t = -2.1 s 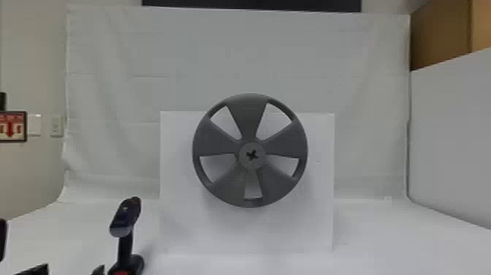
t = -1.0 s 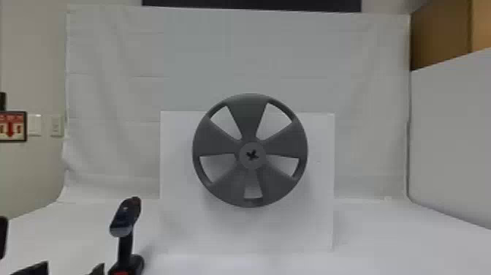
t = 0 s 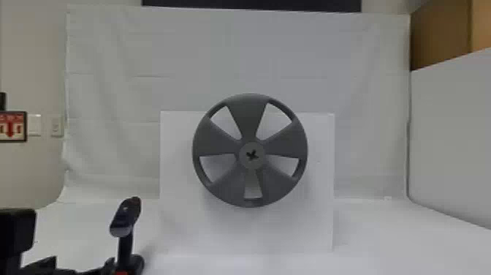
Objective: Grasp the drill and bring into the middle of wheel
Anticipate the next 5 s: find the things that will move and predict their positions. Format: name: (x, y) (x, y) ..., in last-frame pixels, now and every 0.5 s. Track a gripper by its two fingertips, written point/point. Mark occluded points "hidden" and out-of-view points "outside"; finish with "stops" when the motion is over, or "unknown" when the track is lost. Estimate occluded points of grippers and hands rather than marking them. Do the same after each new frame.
robot's left gripper: (62, 261)/(115, 262) (95, 256)/(144, 257) (114, 253)/(162, 252) (117, 256)/(164, 253) (114, 249)/(159, 246) (110, 248)/(154, 244) (111, 243)/(153, 240) (121, 241)/(145, 239) (122, 246)/(141, 244) (125, 248)/(136, 247) (122, 247)/(133, 246)

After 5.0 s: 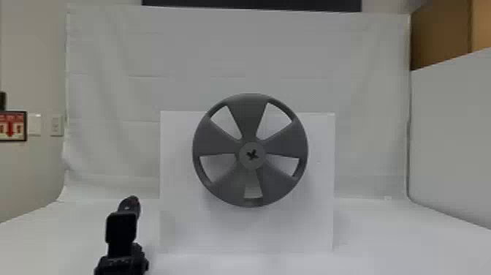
dark blue cordless drill: (126, 234) (120, 221) (114, 209) (107, 196) (131, 195) (167, 200) (200, 203) (221, 209) (235, 211) (239, 209) (235, 207)
robot's left gripper: (122, 247)/(133, 246) (118, 242)/(129, 240) (106, 217)/(119, 216) (104, 206)/(117, 206) (132, 206)/(145, 206) (166, 209)/(180, 211) (199, 212)/(212, 215) (222, 220)/(235, 223) (233, 220)/(246, 223) (235, 217)/(247, 219) (229, 214)/(241, 216)

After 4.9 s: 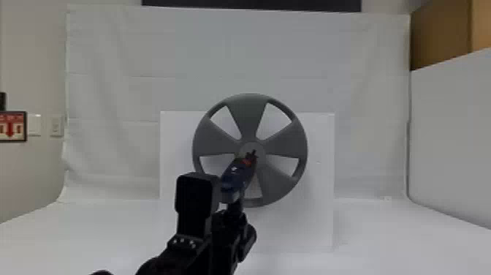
dark blue cordless drill: (236, 207) (232, 204) (232, 204) (232, 203) (232, 202) (221, 207) (198, 225) (174, 244) (169, 250) stops
robot's left gripper: (231, 214)/(243, 217) (227, 212)/(239, 214) (228, 211)/(240, 213) (228, 210)/(239, 212) (231, 211)/(243, 213) (214, 214)/(226, 216) (178, 238)/(191, 238) (167, 258)/(179, 258) (164, 266)/(176, 266) (164, 267)/(176, 267) (159, 271)/(177, 270)

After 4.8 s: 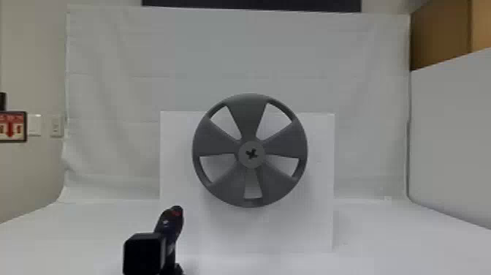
robot's left gripper: (164, 269)/(177, 269) (149, 273)/(182, 271) (144, 273)/outside (127, 256)/(173, 267) (116, 257)/(156, 273) (88, 263)/outside (57, 268)/(103, 274) (48, 256)/(103, 258) (49, 251)/(104, 253) (47, 253)/(103, 255) (46, 254)/(102, 256)

